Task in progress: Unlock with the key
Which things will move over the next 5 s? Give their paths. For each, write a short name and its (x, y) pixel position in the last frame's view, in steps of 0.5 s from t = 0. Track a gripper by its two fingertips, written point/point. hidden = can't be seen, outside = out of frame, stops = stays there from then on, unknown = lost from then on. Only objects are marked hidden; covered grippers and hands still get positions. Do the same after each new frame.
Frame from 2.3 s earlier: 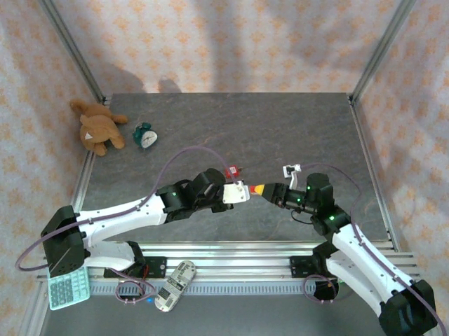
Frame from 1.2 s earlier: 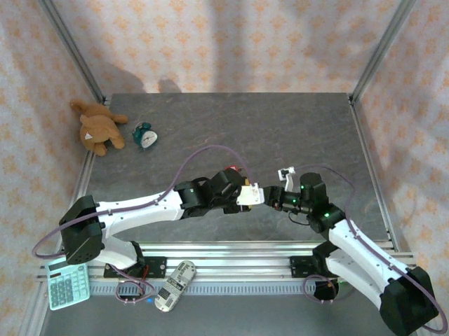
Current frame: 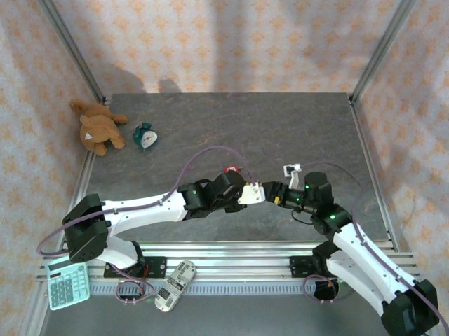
robot's left gripper: (248, 188)/(249, 192) (249, 185)/(249, 188) (256, 183)/(256, 185) (259, 182)/(258, 184) (257, 181)/(258, 184) (241, 174)/(249, 190) (240, 179)/(247, 200) (251, 180)/(256, 196) (253, 185)/(256, 193) (251, 182)/(254, 191) (250, 188)/(252, 196)
robot's right gripper: (256, 188)/(264, 191) (263, 178)/(270, 185) (262, 180)/(267, 187) (263, 180)/(266, 184) (264, 179)/(265, 181) (267, 175)/(269, 176) (263, 179)/(266, 180) (260, 186)/(262, 186) (260, 187)/(262, 186) (273, 180)/(284, 184) (301, 180)/(314, 190)

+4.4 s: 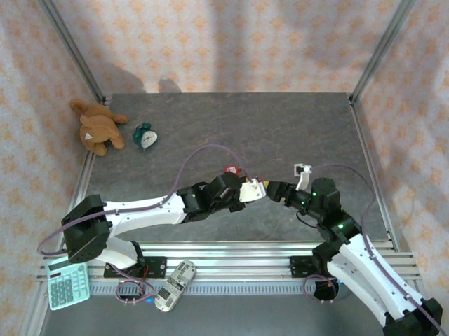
red padlock with key: (253, 184) (252, 190) (251, 196) (252, 196) (253, 196) (253, 196) (251, 195) (246, 192) stops
robot's left gripper: (251, 183)/(254, 191) (249, 189)/(251, 196) (250, 194)/(252, 201) (251, 195)/(254, 202) (249, 194)/(251, 201) (249, 191)/(251, 199) (247, 187)/(250, 199) (235, 148)/(246, 174) (201, 150)/(223, 168) (166, 162)/(192, 172) (140, 162)/(166, 165)
robot's right gripper: (265, 183)/(274, 184) (300, 180)/(313, 189) (301, 181)/(314, 191) (299, 184)/(311, 193) (298, 184)/(310, 194) (297, 184)/(310, 194) (296, 185)/(309, 194) (295, 176)/(314, 188) (298, 171)/(314, 185) (302, 164)/(326, 173) (292, 162)/(318, 162)

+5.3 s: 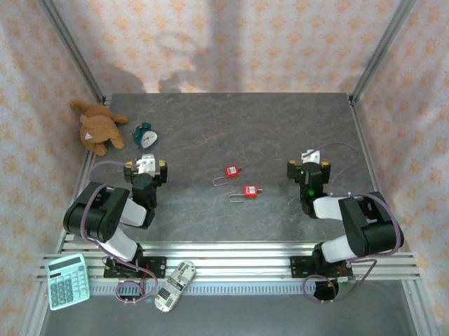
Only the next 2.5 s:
robot's left gripper: (133, 162)/(158, 161) (128, 156)/(153, 151) stops
robot's right gripper: (296, 162)/(321, 163) (306, 152)/(329, 157) stops

